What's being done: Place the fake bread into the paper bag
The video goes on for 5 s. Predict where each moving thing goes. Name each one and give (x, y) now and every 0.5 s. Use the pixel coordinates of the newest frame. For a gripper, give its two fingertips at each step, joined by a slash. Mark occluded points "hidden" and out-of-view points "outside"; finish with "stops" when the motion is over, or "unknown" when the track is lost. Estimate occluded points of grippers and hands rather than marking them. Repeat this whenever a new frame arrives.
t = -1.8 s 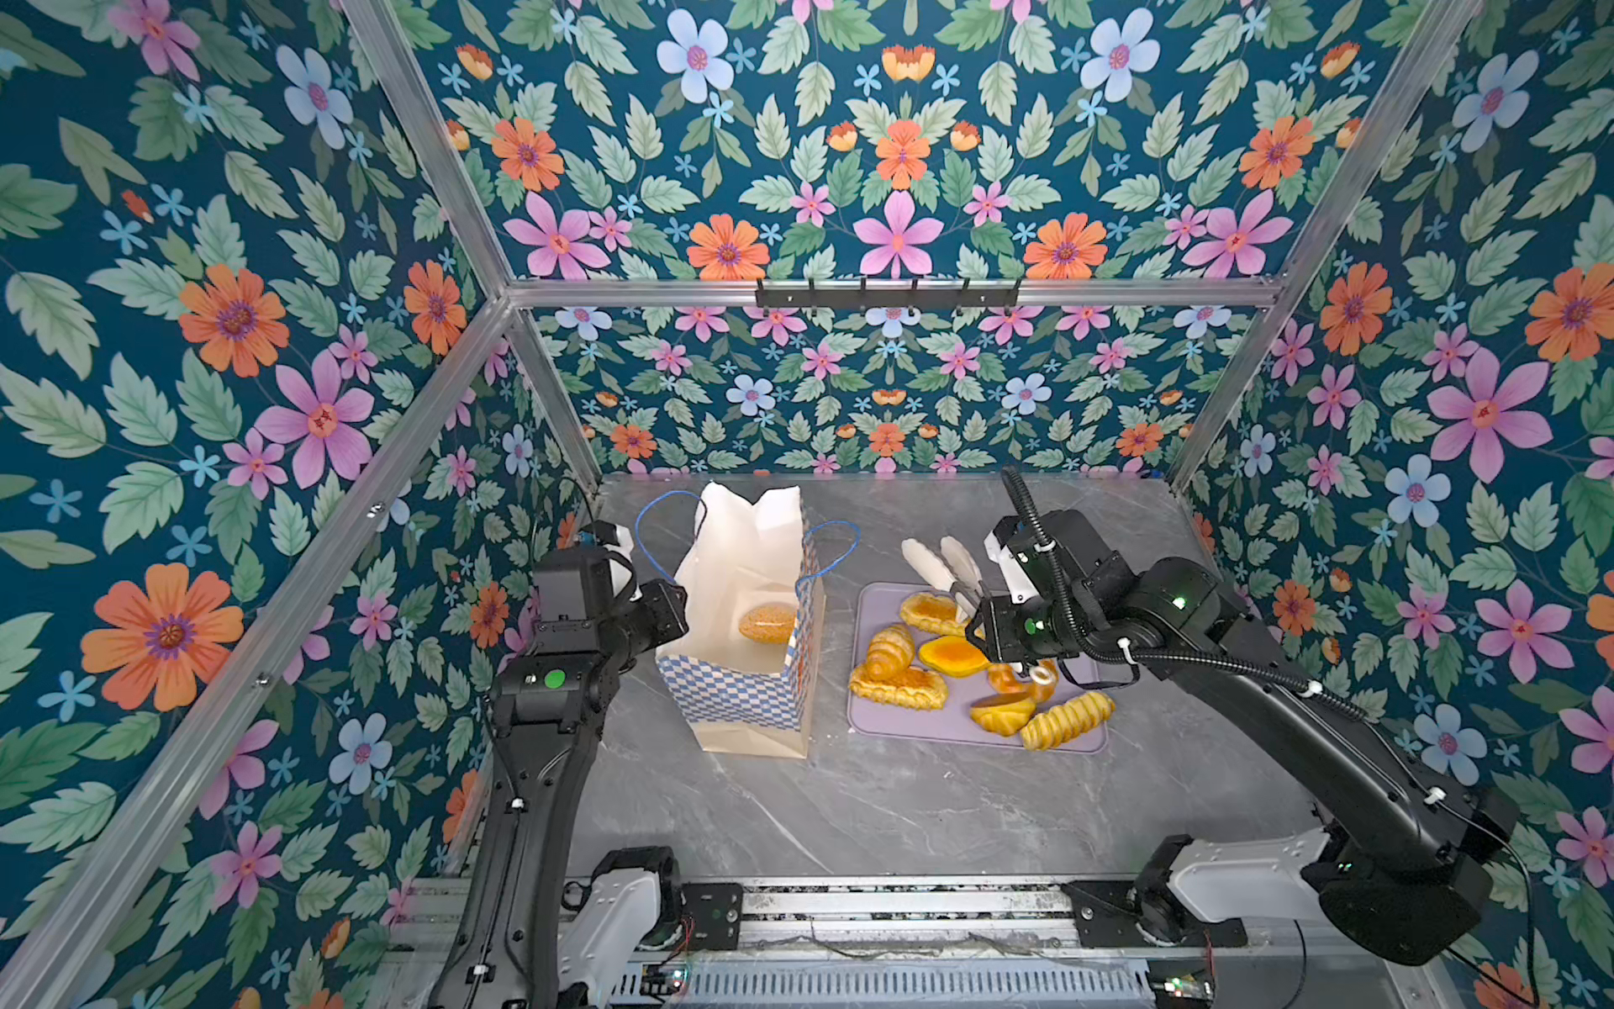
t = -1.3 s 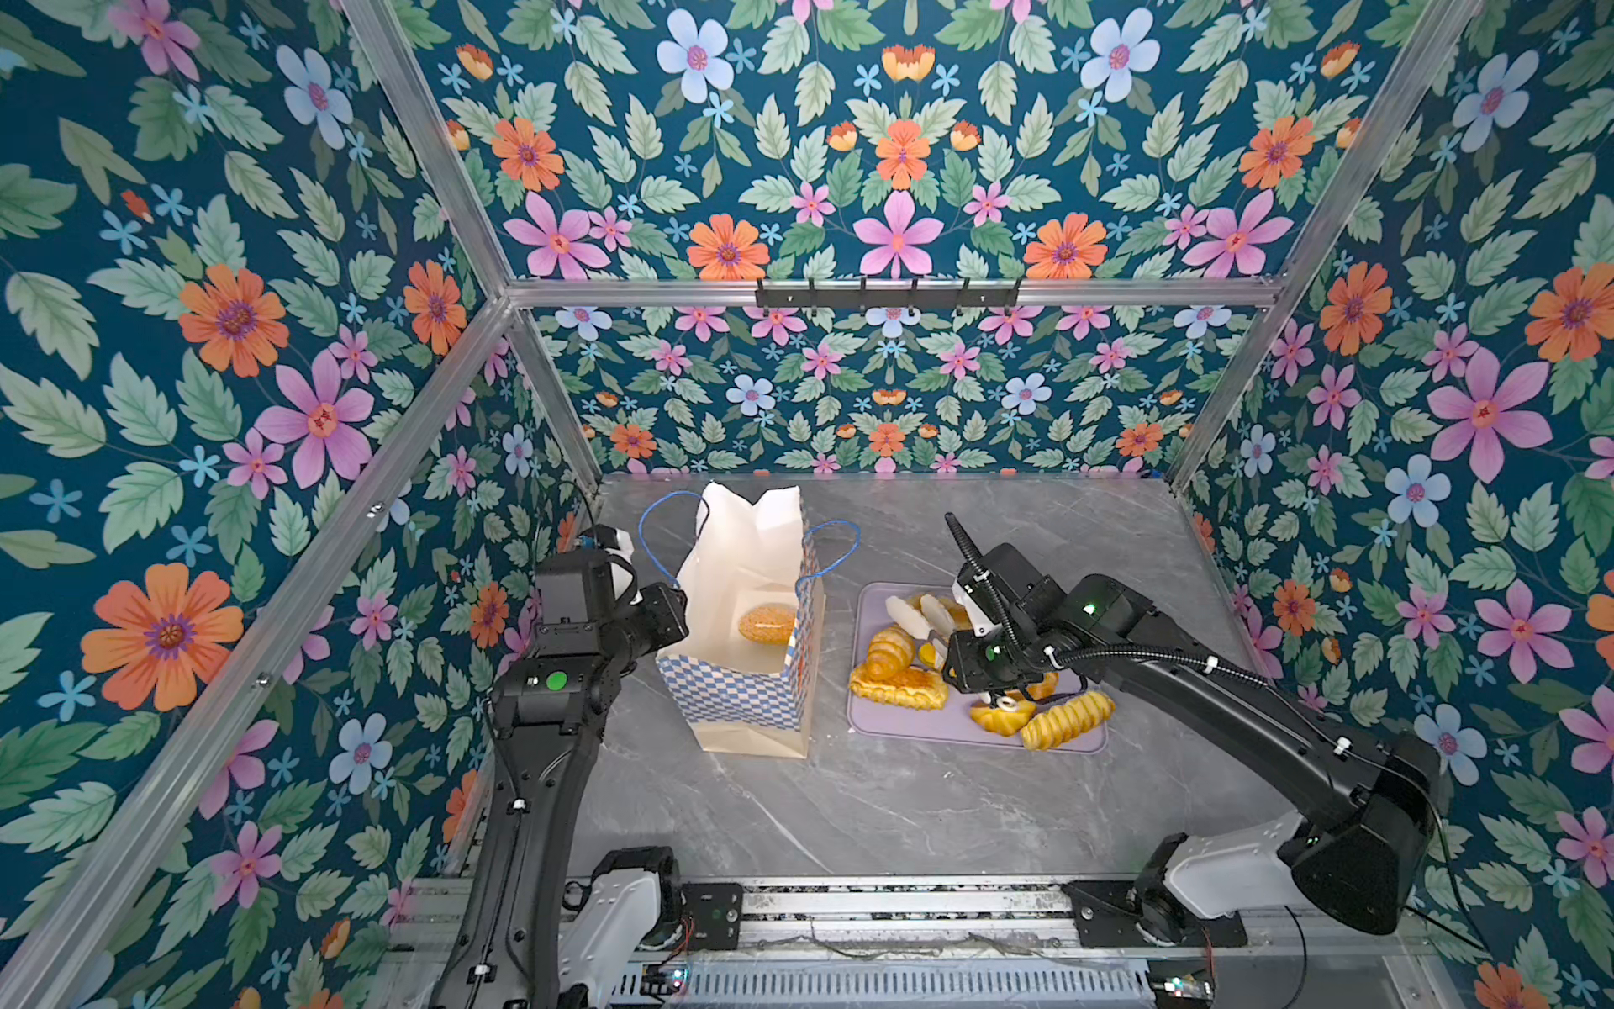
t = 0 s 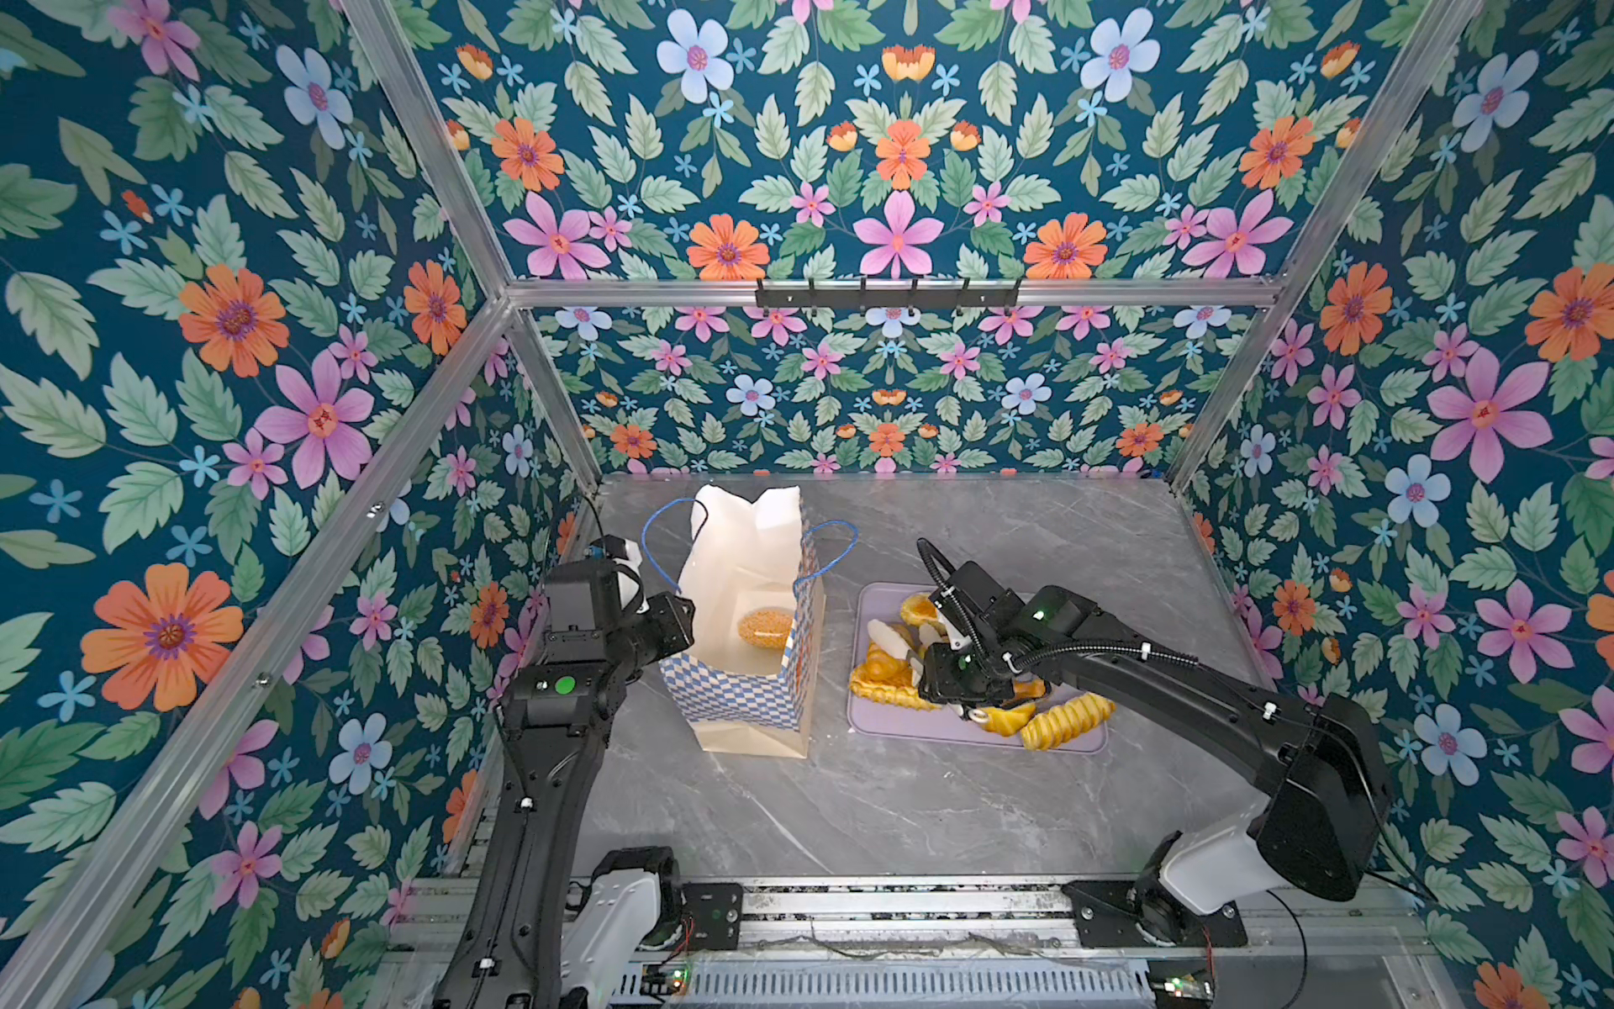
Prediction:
striped croissant: (888, 656) (887, 656) (886, 656) (892, 652) (899, 630) (908, 599) (924, 555) (903, 506) (862, 470) (787, 473) (739, 515)
robot's right gripper: (922, 692)/(953, 694) (919, 692)/(950, 695) (914, 693)/(943, 697) (923, 693)/(947, 696) (931, 683)/(953, 686) (947, 658)/(969, 661) (973, 624)/(995, 626) (974, 577)/(997, 578) (927, 547)/(947, 547) (860, 547)/(880, 545) (815, 579)/(836, 574)

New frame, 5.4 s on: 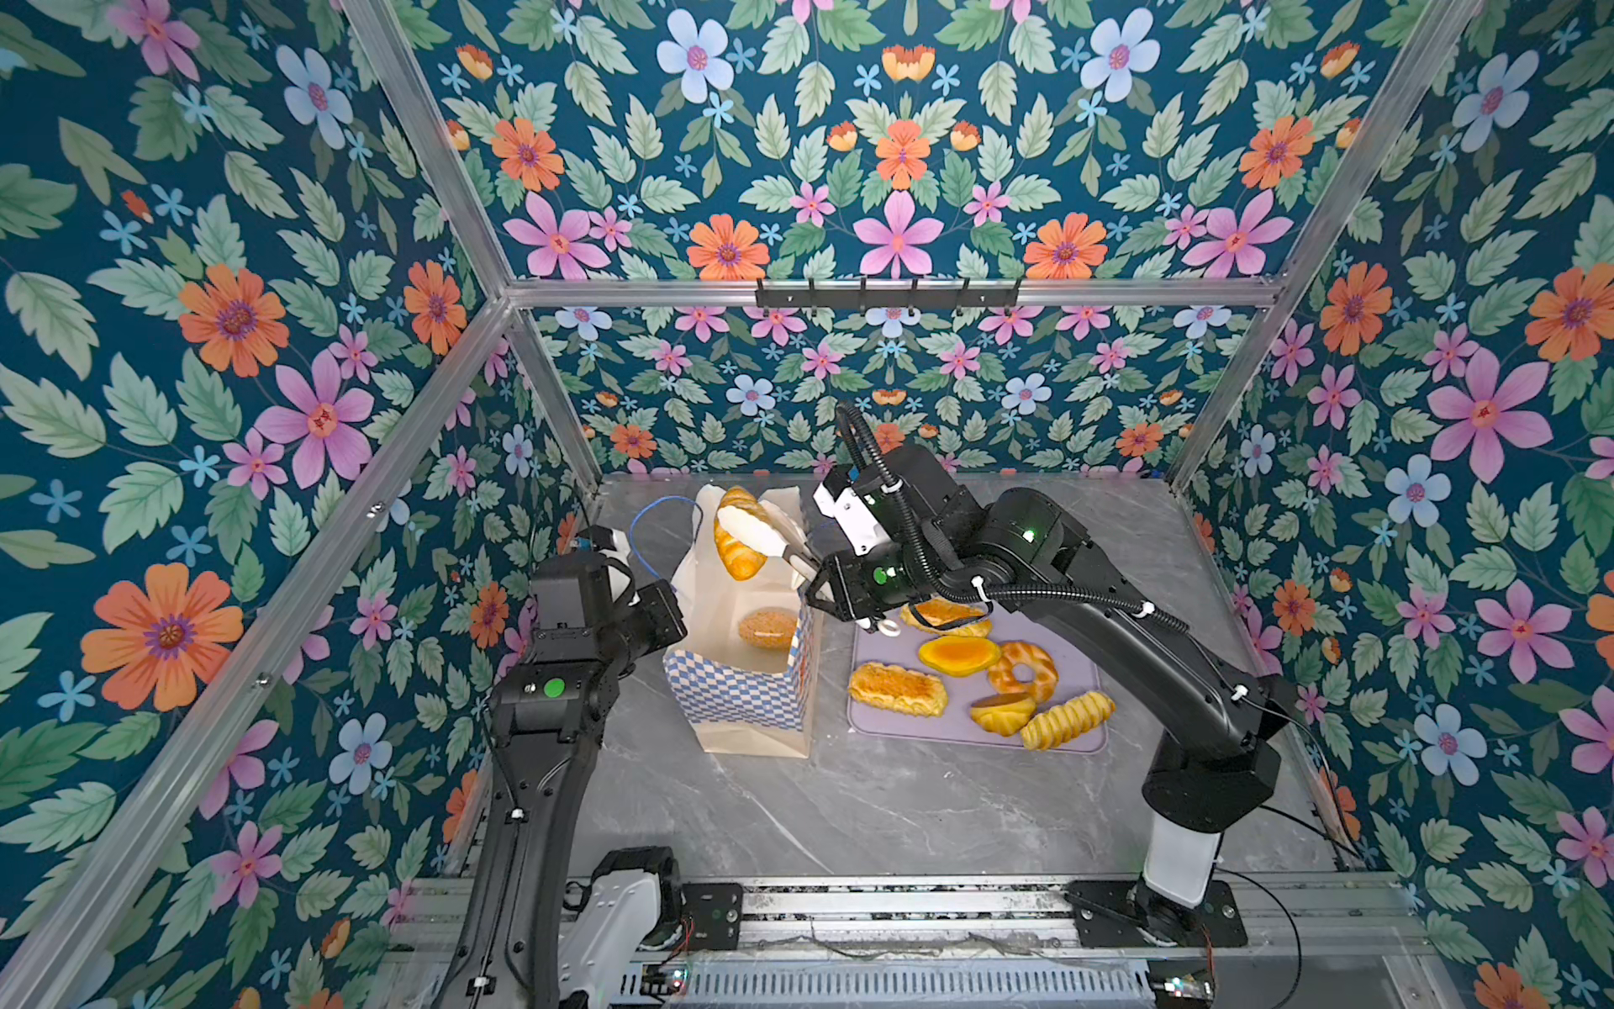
striped croissant: (741, 535) (749, 546) (754, 557) (757, 658) stops
robot's right gripper: (811, 594)/(832, 589) (816, 608)/(839, 601) (813, 614)/(843, 603) (811, 613)/(842, 602) (817, 604)/(845, 594) (829, 599)/(858, 589) (885, 579)/(913, 572) (955, 585)/(983, 582) (997, 628)/(1026, 628) (991, 647)/(1019, 647) (1017, 675)/(1042, 681)

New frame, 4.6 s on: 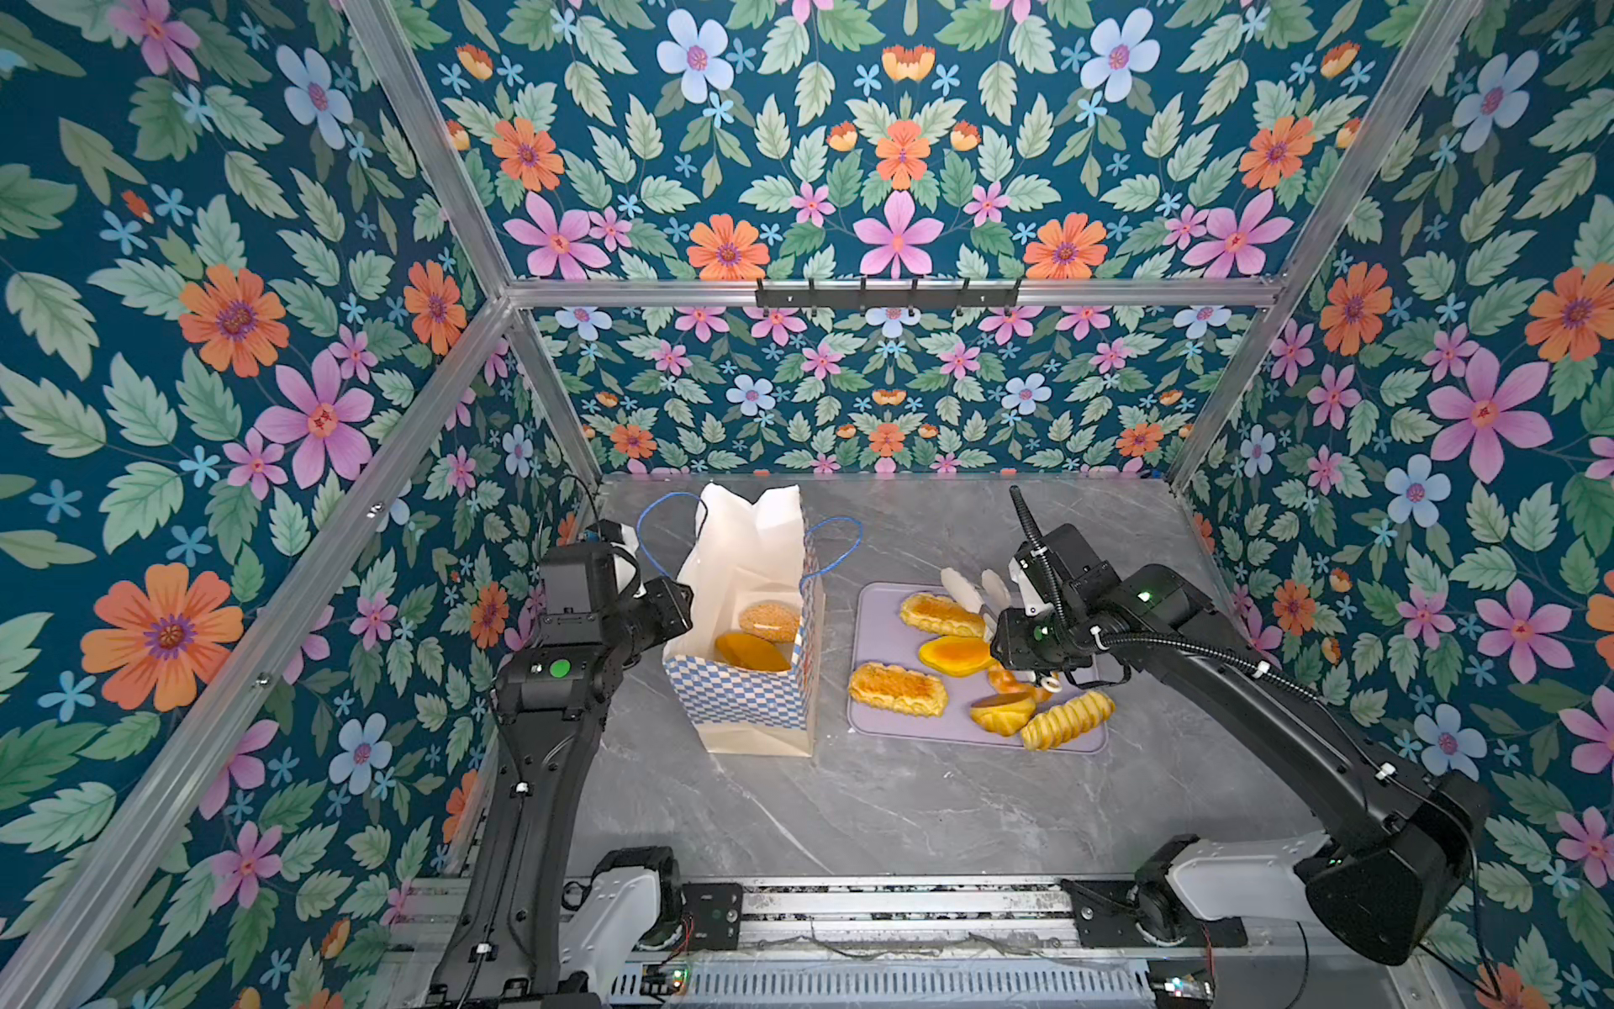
oval yellow tart: (958, 653) (958, 653) (958, 653) (958, 652) (958, 647) (958, 642) (957, 626) (954, 608) (954, 581) (956, 556) (954, 519)
robot's right gripper: (994, 651)/(1022, 652) (1022, 682)/(1046, 690) (1019, 700)/(1042, 708) (1014, 704)/(1036, 712) (1012, 703)/(1029, 709) (1017, 698)/(1032, 703) (1019, 686)/(1033, 691) (1021, 675)/(1035, 681) (1023, 654)/(1036, 659) (1030, 631)/(1044, 636) (1033, 599)/(1047, 604)

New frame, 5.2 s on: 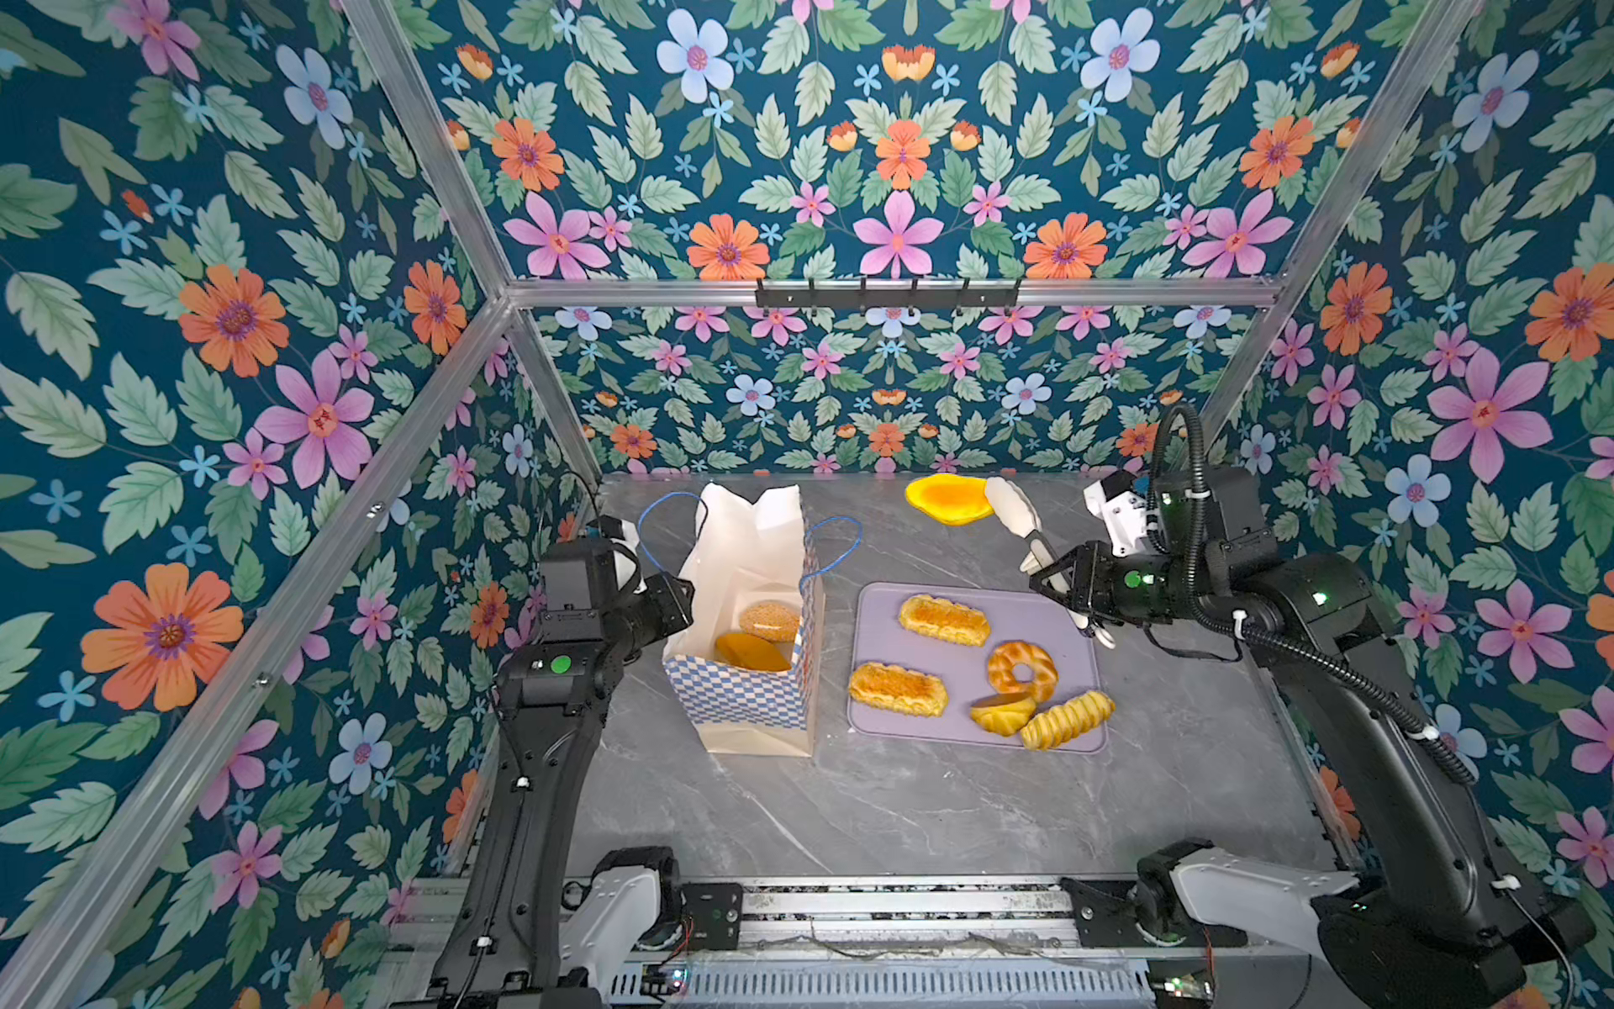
oval yellow tart: (951, 497) (928, 459) (857, 459) (799, 478) (764, 508) (758, 539) (767, 593) (782, 646) hidden hidden hidden
robot's right gripper: (1032, 581)/(1046, 586) (1015, 546)/(1028, 552) (960, 541)/(972, 544) (908, 553)/(922, 552) (875, 572)/(891, 567) (862, 591)/(878, 582) (856, 606)/(874, 596) (845, 608)/(870, 593) (886, 586)/(912, 572) (1016, 605)/(1043, 604) (1019, 670)/(1044, 673)

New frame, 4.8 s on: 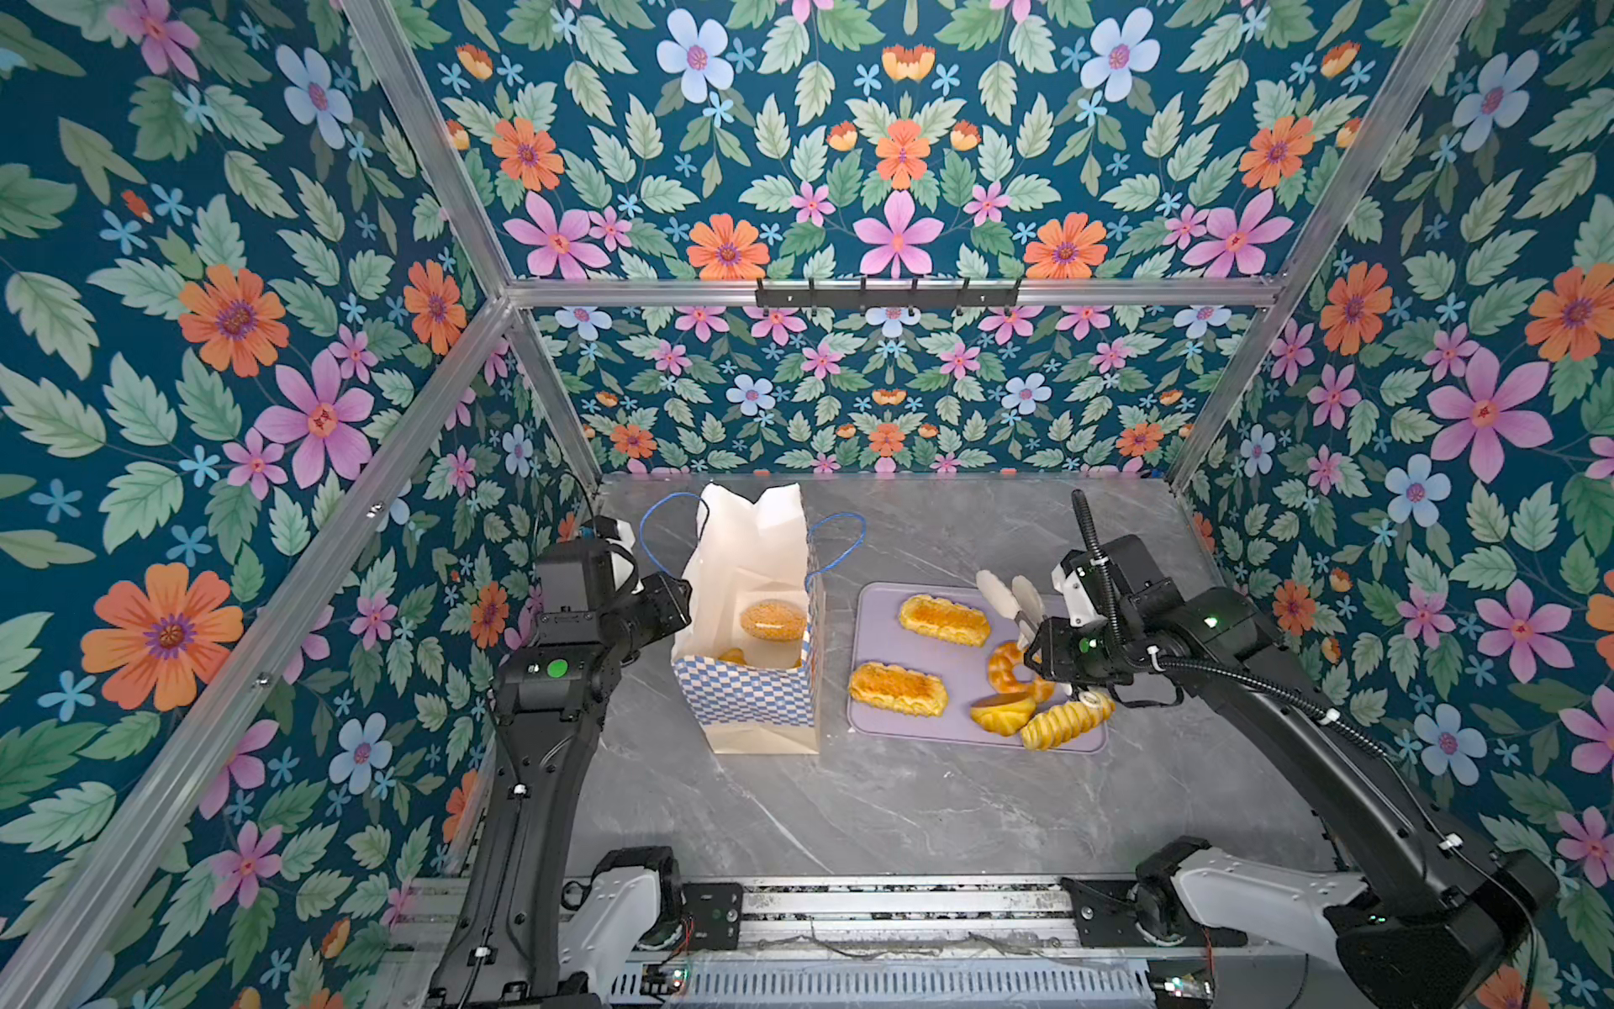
oblong glazed pastry: (943, 618) (943, 618) (943, 618) (943, 618) (943, 618) (943, 618) (943, 618) (941, 618) (938, 612) (941, 590) (949, 559)
robot's right gripper: (1027, 660)/(1053, 663) (1014, 669)/(1039, 672) (1003, 675)/(1031, 678) (998, 661)/(1024, 667) (995, 665)/(1022, 674) (989, 669)/(1016, 678) (987, 667)/(1013, 677) (986, 665)/(1013, 675) (987, 665)/(1004, 672) (997, 656)/(1011, 661) (1012, 636)/(1026, 641)

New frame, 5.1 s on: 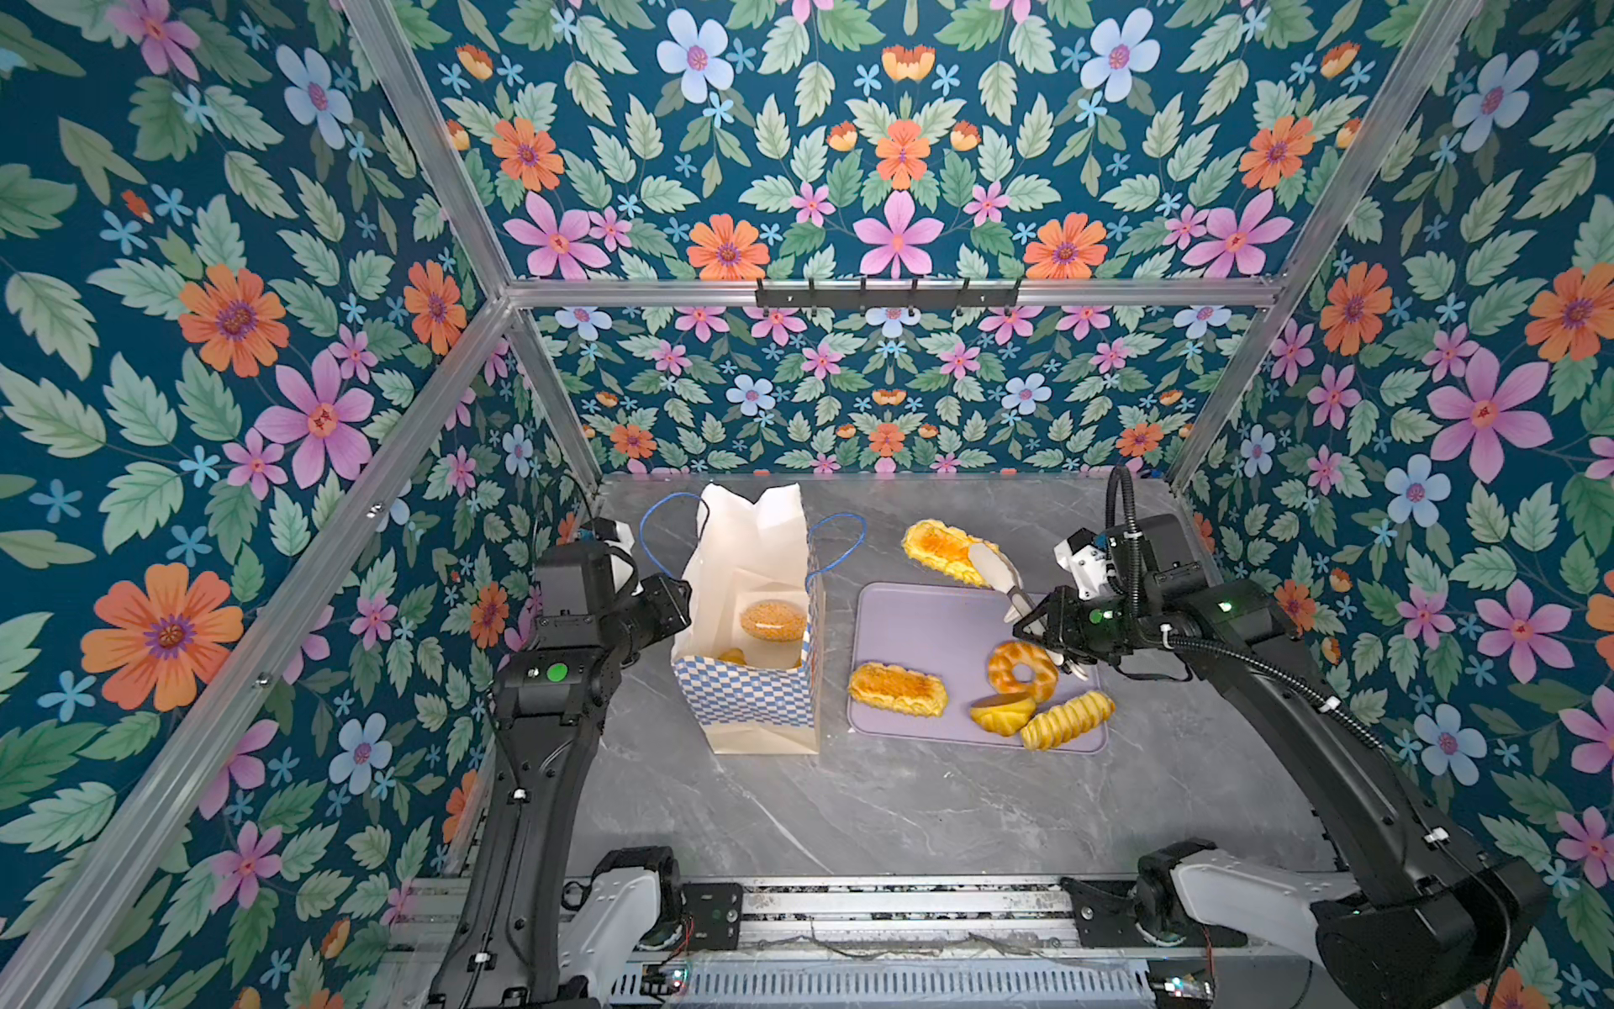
oblong glazed pastry: (951, 552) (950, 517) (915, 482) (822, 467) (776, 489) (768, 515) (769, 535) (771, 595) (772, 638) stops
robot's right gripper: (1015, 630)/(1028, 635) (1022, 603)/(1035, 609) (1003, 575)/(1015, 580) (921, 562)/(935, 561) (876, 567)/(892, 561) (868, 578)/(885, 568) (863, 592)/(884, 578) (853, 597)/(881, 577) (859, 585)/(887, 566) (905, 571)/(936, 555) (980, 573)/(1011, 567)

